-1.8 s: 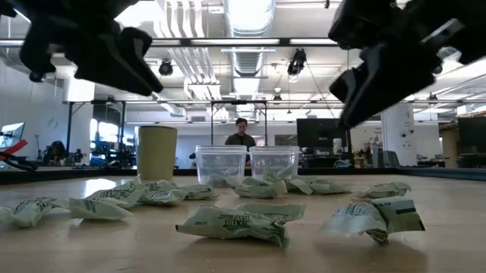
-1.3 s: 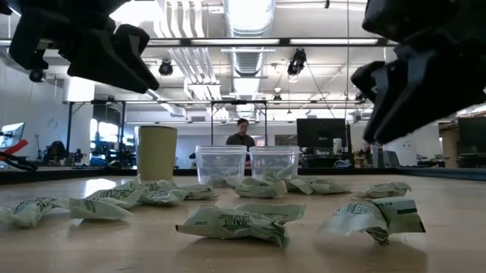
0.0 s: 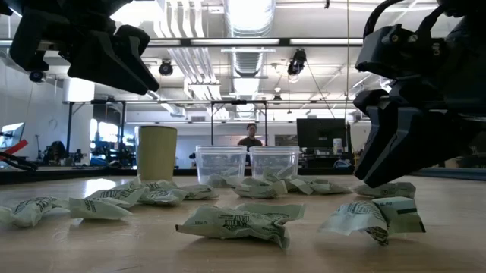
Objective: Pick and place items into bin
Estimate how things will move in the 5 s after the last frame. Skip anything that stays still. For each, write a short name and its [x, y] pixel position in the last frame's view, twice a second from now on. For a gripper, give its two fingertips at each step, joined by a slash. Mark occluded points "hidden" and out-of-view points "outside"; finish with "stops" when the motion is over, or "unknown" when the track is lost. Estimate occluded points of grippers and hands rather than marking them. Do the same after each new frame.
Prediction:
pale green candy packet: [385, 190] [384, 190] [381, 184] [338, 145] [277, 115] [282, 132] [270, 150] [272, 164] stops
pale green candy packet: [129, 187] [129, 187] [129, 187] [129, 187] [129, 187] [129, 187] [129, 187] [129, 187] [129, 187] [129, 187] [115, 188]
robot's left gripper: [156, 88]/[147, 90] [156, 88]/[147, 91] [156, 88]/[147, 91] [156, 88]/[147, 91] [156, 88]/[147, 91] [156, 88]/[147, 91] [156, 89]/[147, 91] [128, 108]/[113, 107] [135, 152]/[120, 156] [157, 174]/[145, 179] [152, 192]/[138, 196]
robot's right gripper: [367, 183]/[358, 177] [378, 193]/[369, 187] [376, 191]/[376, 191] [329, 138]/[329, 138] [270, 116]/[270, 116] [278, 134]/[278, 134] [270, 131]/[271, 129] [269, 121]/[271, 118] [272, 95]/[272, 93] stops

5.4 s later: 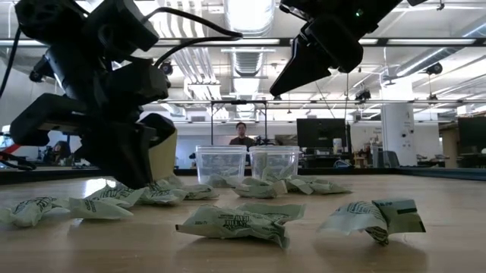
pale green candy packet: [162, 184] [186, 137] [199, 148] [211, 159] [221, 168] stops
pale green candy packet: [329, 187] [329, 187] [329, 187] [329, 187] [329, 187] [329, 187] [329, 187] [329, 187] [330, 187] [332, 187] [345, 182]
pale green candy packet: [306, 183] [306, 183] [306, 183] [306, 183] [306, 183] [306, 183] [306, 183] [306, 183] [307, 183] [313, 184] [321, 182]
robot's left gripper: [148, 193]/[146, 194] [178, 143]/[178, 143] [217, 126]/[217, 126] [217, 137]/[217, 138] [200, 128]/[199, 132] [161, 100]/[156, 102] [151, 91]/[145, 92] stops
robot's right gripper: [273, 93]/[273, 92] [273, 94]/[273, 93] [273, 94]/[273, 93] [275, 96]/[275, 95] [304, 119]/[301, 120] [326, 149]/[322, 149] [338, 159]/[332, 159] [331, 177]/[325, 174] [327, 183]/[322, 180] [332, 196]/[327, 193] [336, 192]/[335, 192]

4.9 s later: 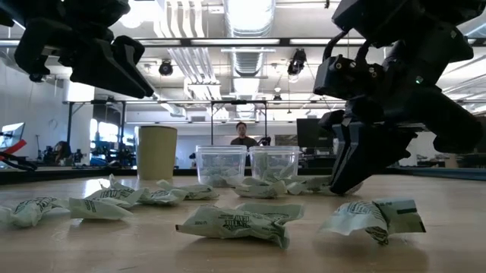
pale green candy packet: [342, 186] [357, 166] [350, 140] [283, 96] [279, 127] [283, 134] [279, 161] stops
pale green candy packet: [319, 184] [331, 176] [348, 187] stops
pale green candy packet: [118, 186] [118, 186] [118, 186] [118, 186] [118, 186] [118, 186] [118, 186] [118, 186] [118, 186] [125, 183] [136, 179]
robot's left gripper: [151, 93]/[145, 94] [150, 93]/[145, 94] [150, 94]/[145, 95] [150, 94]/[145, 95] [151, 93]/[145, 95] [151, 93]/[145, 95] [126, 106]/[116, 106] [109, 159]/[97, 161] [121, 172]/[110, 175] [119, 189]/[108, 192] [119, 189]/[118, 189]
robot's right gripper: [335, 193]/[335, 193] [347, 170]/[347, 170] [342, 141]/[342, 141] [274, 96]/[274, 96] [270, 128]/[270, 128] [270, 129]/[270, 128] [269, 125]/[271, 123] [272, 105]/[272, 103] stops

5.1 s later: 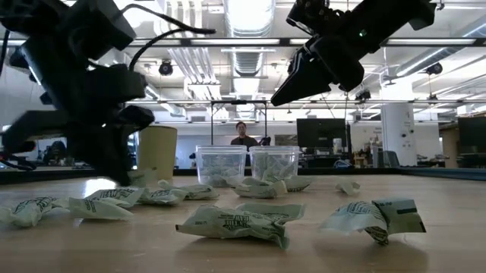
pale green candy packet: [348, 187] [348, 187] [348, 187] [348, 187] [348, 187] [348, 187] [348, 187] [347, 187] [346, 187] [343, 180] [337, 165]
pale green candy packet: [138, 178] [198, 116] [213, 125] [219, 130] [217, 162] stops
robot's left gripper: [131, 182]/[131, 182] [193, 122]/[192, 123] [206, 132]/[206, 133] [213, 138]/[213, 138] [214, 138]/[213, 141] [206, 126]/[203, 133] [177, 95]/[172, 100] [172, 96]/[167, 101] stops
robot's right gripper: [273, 103]/[273, 102] [273, 104]/[273, 102] [273, 104]/[273, 102] [275, 106]/[275, 104] [277, 107]/[276, 106] [312, 137]/[310, 137] [332, 141]/[329, 142] [343, 174]/[335, 174] [342, 183]/[333, 181] [342, 196]/[334, 193] [340, 192]/[339, 192]

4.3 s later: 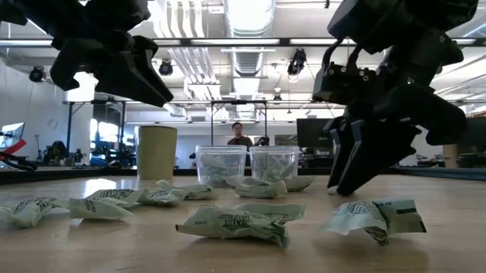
pale green candy packet: [345, 187] [339, 171] [333, 156] [300, 134] [275, 123] [275, 131] [274, 142] [274, 153] [273, 157] stops
robot's left gripper: [171, 98]/[165, 103] [171, 99]/[165, 103] [170, 99]/[165, 103] [170, 106]/[164, 111] [170, 106]/[164, 111] [170, 106]/[164, 111] [152, 112]/[137, 113] [134, 166]/[113, 168] [123, 174]/[96, 175] [121, 196]/[94, 200] [116, 202]/[92, 207]
robot's right gripper: [342, 198]/[334, 194] [340, 195]/[337, 194] [326, 167]/[326, 167] [266, 112]/[266, 112] [260, 124]/[260, 124] [264, 129]/[265, 129] [263, 123]/[264, 121] [271, 116]/[271, 114] [272, 117]/[272, 116] stops

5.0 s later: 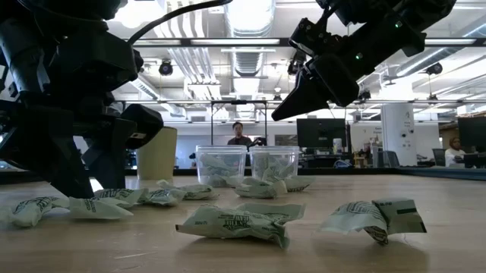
pale green candy packet: [118, 197] [153, 159] [188, 121] [216, 112] [222, 113] [225, 141] [226, 159] stops
robot's left gripper: [116, 202]/[92, 207] [106, 197]/[104, 197] [179, 129]/[178, 130] [206, 119]/[206, 120] [215, 121]/[215, 122] [215, 122]/[215, 123] [208, 122]/[206, 128] [181, 123]/[174, 129] [159, 137]/[152, 143] [148, 126]/[141, 131] [147, 127]/[140, 132]
robot's right gripper: [273, 119]/[273, 117] [273, 119]/[273, 117] [273, 118]/[273, 117] [273, 118]/[273, 117] [273, 118]/[273, 117] [273, 118]/[273, 117] [278, 123]/[277, 123] [303, 129]/[299, 130] [307, 162]/[303, 161] [302, 171]/[297, 167] [304, 180]/[297, 174]

